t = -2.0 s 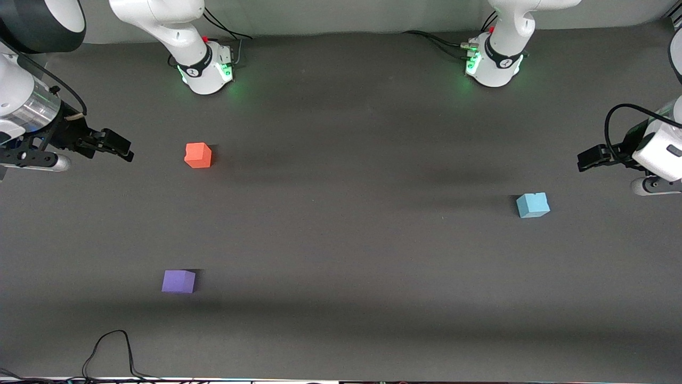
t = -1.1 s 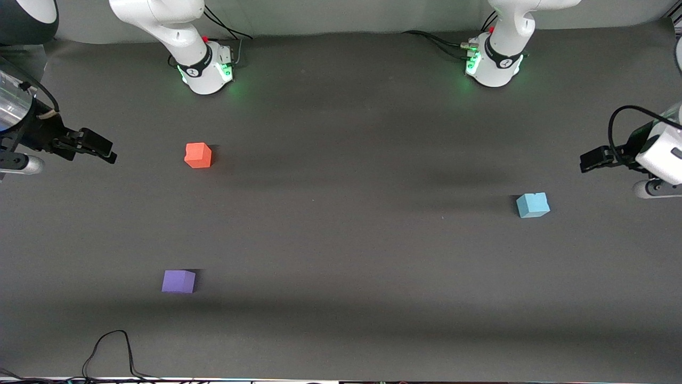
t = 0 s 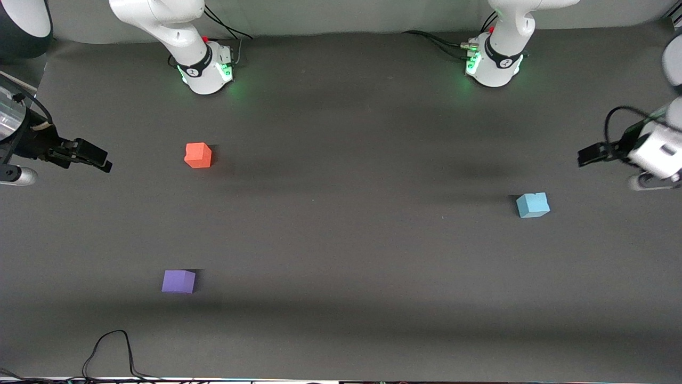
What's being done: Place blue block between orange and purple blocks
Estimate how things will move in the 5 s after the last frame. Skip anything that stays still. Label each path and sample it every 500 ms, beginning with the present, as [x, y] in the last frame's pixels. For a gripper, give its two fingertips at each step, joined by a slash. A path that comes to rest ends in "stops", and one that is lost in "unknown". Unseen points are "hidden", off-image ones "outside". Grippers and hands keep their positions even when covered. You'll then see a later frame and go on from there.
light blue block: [533, 205] [533, 205] [533, 205] [532, 205] [551, 187] [583, 158] [521, 149] [395, 153] [367, 176] [343, 195] [343, 196]
robot's left gripper: [583, 162]/[622, 158] [549, 192]/[581, 188] [525, 206]/[554, 203] [520, 207]/[546, 205] [527, 203]/[546, 202] [576, 155]/[601, 154] [538, 147]/[564, 144] [385, 150]/[408, 145] [328, 173]/[347, 168] [335, 196]/[352, 192] [328, 200]/[354, 194]

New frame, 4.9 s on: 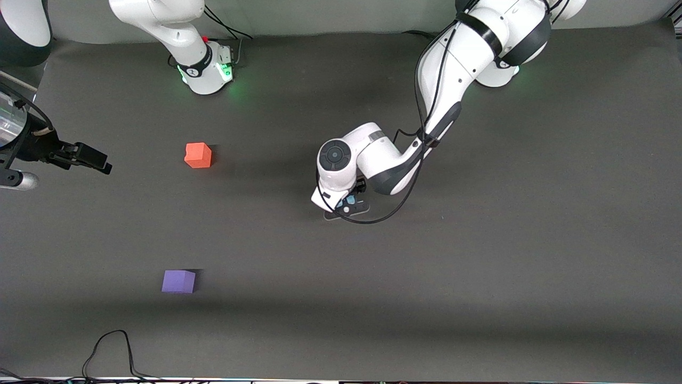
light blue block: [343, 196] hidden [343, 196] [343, 196] [343, 196] [343, 196] [343, 196] [343, 196] hidden [258, 217] [222, 214]
robot's left gripper: [332, 199]/[353, 194] [330, 203]/[359, 195] [420, 204]/[459, 195] [549, 193]/[592, 188] [580, 176]/[623, 173] [570, 176]/[614, 175] stops
robot's right gripper: [72, 166]/[109, 170] [73, 166]/[109, 170] [129, 161]/[168, 161] [223, 156]/[262, 150] [299, 173]/[334, 167] [332, 189]/[361, 185] [329, 195]/[357, 191] [325, 199]/[352, 196] [327, 204]/[344, 203] [295, 209]/[314, 210] [198, 212]/[217, 215]

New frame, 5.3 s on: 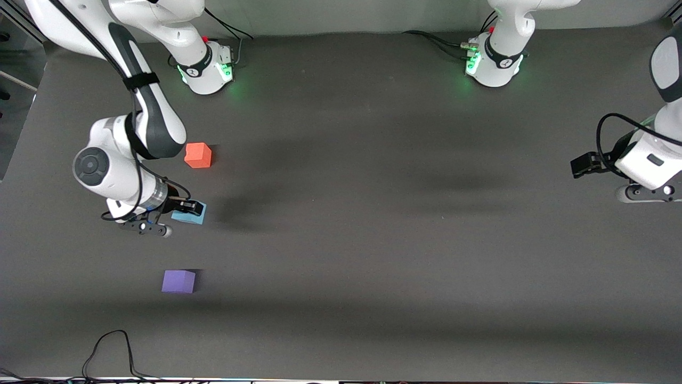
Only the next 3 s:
robot's left gripper: [577, 174]/[620, 172] [590, 161]/[637, 158] [587, 158]/[634, 156] [590, 159]/[637, 156] [591, 156]/[639, 154] [600, 155]/[649, 153] [602, 155]/[653, 153]
robot's right gripper: [181, 210]/[198, 213] [188, 202]/[204, 204] [184, 205]/[200, 206] [173, 206]/[199, 208] [132, 192]/[163, 194] [86, 166]/[123, 168] [78, 155]/[116, 157]

